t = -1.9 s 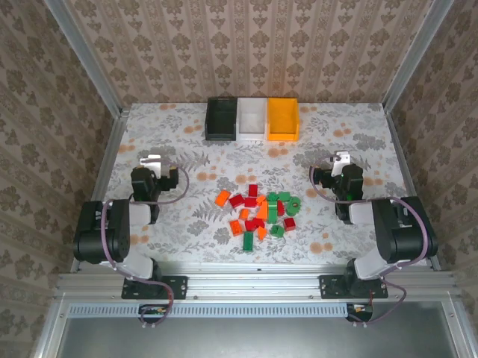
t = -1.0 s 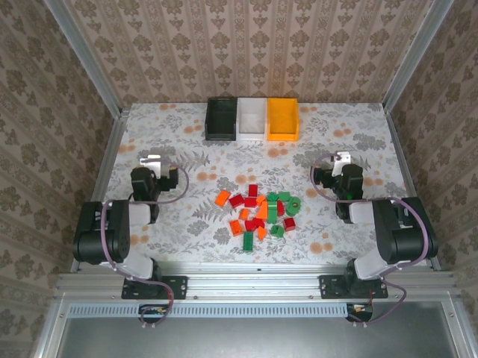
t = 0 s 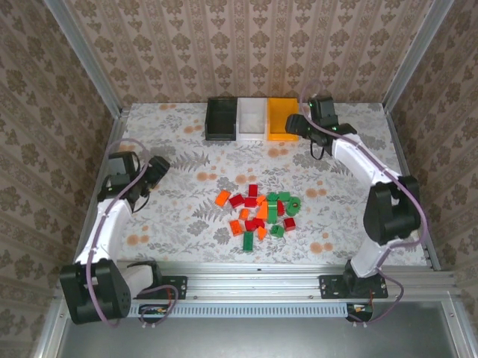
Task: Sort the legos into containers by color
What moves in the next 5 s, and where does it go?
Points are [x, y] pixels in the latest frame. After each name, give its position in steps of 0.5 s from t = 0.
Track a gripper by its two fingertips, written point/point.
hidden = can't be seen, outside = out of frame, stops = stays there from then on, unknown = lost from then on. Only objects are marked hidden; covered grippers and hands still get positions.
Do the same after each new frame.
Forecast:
black bin: [221, 119] [221, 119] [221, 119] [221, 128] [222, 144] [223, 154] stops
white bin: [252, 119] [252, 119] [251, 119] [252, 128] [255, 144] [256, 153] stops
yellow bin: [283, 119] [283, 119] [283, 119] [284, 128] [287, 143] [289, 152] stops
robot's left gripper: [153, 180]/[165, 165] [168, 178]/[181, 165] [172, 182]/[185, 169] [175, 180]/[188, 167] [186, 182]/[199, 171] [184, 182]/[198, 171] [203, 191]/[218, 183] stops
robot's right gripper: [292, 124]/[311, 128] [286, 120]/[306, 125] [293, 126]/[302, 127] [298, 137]/[300, 137] [304, 165]/[306, 165] [301, 160]/[313, 160] [291, 199]/[309, 199] [288, 205]/[304, 207] [284, 203]/[299, 205] [297, 206]/[313, 209] [298, 200]/[315, 204]

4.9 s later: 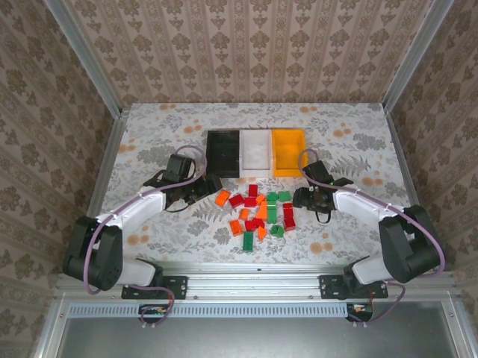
rounded green lego with picture: hidden hidden [298, 190] [299, 191] [293, 156] [293, 154] [294, 157] [294, 157] [294, 157] [294, 157] hidden
robot's left gripper: [204, 194]/[220, 186] [205, 193]/[220, 185] [205, 193]/[220, 186] [203, 193]/[219, 185] [224, 194]/[238, 189] [216, 191]/[232, 186] [211, 191]/[227, 185] [208, 201]/[224, 195] [207, 197]/[223, 191] [197, 194]/[212, 186] [188, 195]/[203, 187]
robot's right gripper: [299, 202]/[315, 205] [293, 197]/[310, 201] [290, 184]/[306, 189] [294, 187]/[303, 188] [291, 147]/[301, 148] [287, 146]/[300, 146] [287, 159]/[300, 158] [284, 211]/[299, 209] [285, 209]/[292, 209] [269, 169]/[277, 169] [254, 154]/[261, 153]

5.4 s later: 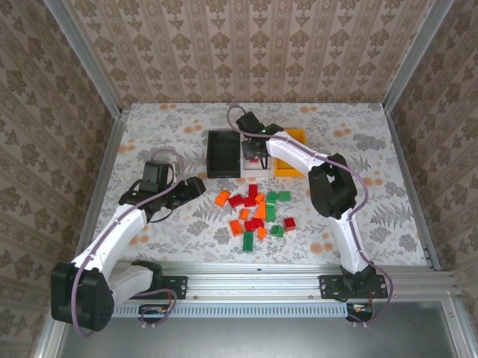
orange lego brick: [223, 198] [223, 198] hidden [223, 198] hidden hidden [220, 191] hidden [230, 157] stops
robot's left gripper: [187, 196]/[203, 188] [206, 201]/[220, 199] [210, 201]/[224, 203] [211, 202]/[224, 205] [217, 195]/[225, 197] [218, 194]/[224, 196] [214, 190]/[220, 191] [218, 151]/[225, 151] [219, 151]/[232, 151] [198, 160]/[221, 160] [190, 184]/[213, 180]
robot's right gripper: [251, 152]/[262, 150] [277, 181]/[289, 178] [288, 191]/[301, 189] [286, 191]/[299, 189] [286, 205]/[302, 203] [284, 215]/[301, 212] [285, 219]/[302, 216] [282, 217]/[299, 214] [281, 222]/[298, 220] [285, 225]/[296, 223] [275, 189]/[282, 188]

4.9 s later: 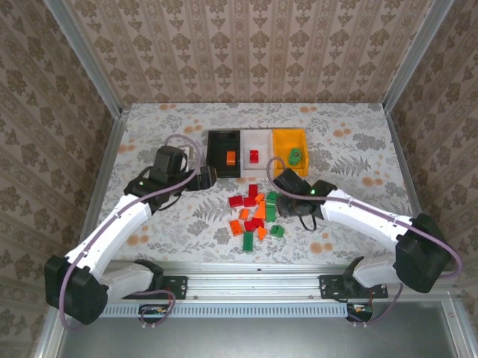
square green lego: hidden [284, 196] [284, 196] [284, 196] [284, 196] hidden hidden hidden hidden hidden [283, 156]
robot's left gripper: [188, 177]/[212, 174] [191, 199]/[212, 192] [189, 201]/[210, 193] [218, 203]/[235, 208] [215, 199]/[233, 204] [207, 194]/[226, 199] [206, 195]/[225, 200] [208, 195]/[229, 199] [207, 187]/[232, 187] [223, 176]/[246, 171] [213, 158]/[233, 151]
robot's right gripper: [284, 207]/[291, 205] [251, 147]/[258, 145] [251, 143]/[264, 140] [277, 183]/[291, 180] [280, 196]/[294, 194] [278, 201]/[292, 200] [275, 195]/[288, 193] [283, 191]/[293, 190] [291, 141]/[301, 141] [285, 144]/[298, 143] [277, 164]/[291, 162]

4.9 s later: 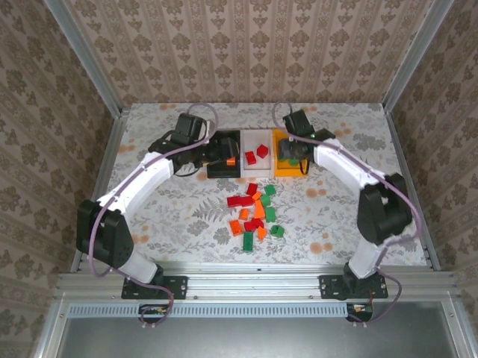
green lego brick: [270, 215] [270, 215] [270, 215] hidden hidden hidden hidden hidden hidden [280, 148] [280, 148]
robot's left gripper: [214, 159]/[236, 152] [223, 172]/[242, 164] [226, 171]/[243, 163] [230, 173]/[248, 166] [231, 174]/[249, 167] [231, 174]/[250, 168] [230, 174]/[248, 168] [220, 167]/[238, 159] [222, 166]/[240, 158] [230, 171]/[248, 164] [235, 175]/[253, 169]
robot's right gripper: [284, 150]/[298, 149] [272, 209]/[286, 206] [267, 213]/[281, 210] [277, 210]/[290, 208] [275, 213]/[293, 212] [279, 216]/[294, 214] [282, 191]/[292, 190] [280, 147]/[290, 146] [280, 144]/[295, 144] [275, 212]/[291, 206] [273, 238]/[289, 230]

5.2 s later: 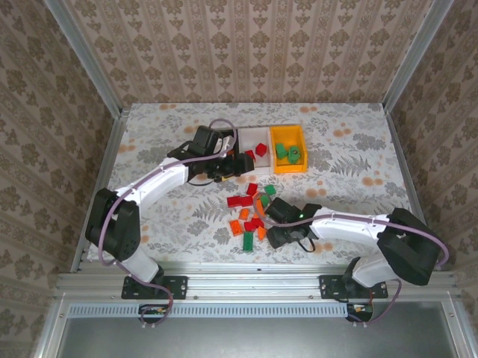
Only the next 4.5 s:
small green lego: [270, 190] [270, 190] [270, 190] [270, 190] hidden hidden hidden hidden [283, 194] hidden
robot's left gripper: [235, 175]/[253, 169] [235, 175]/[253, 169] [235, 175]/[253, 169] [217, 163]/[234, 154] [217, 162]/[233, 152] [221, 166]/[238, 157] [222, 167]/[239, 158] [222, 167]/[239, 158] [226, 169]/[243, 161] [228, 170]/[244, 162]
robot's right gripper: [275, 238]/[291, 230] [279, 224]/[293, 219] [281, 220]/[289, 218] [287, 149]/[295, 149] [280, 141]/[294, 141] [266, 192]/[279, 190] [270, 185]/[281, 184] [272, 185]/[283, 184] [284, 186]/[297, 184] [277, 193]/[290, 190]

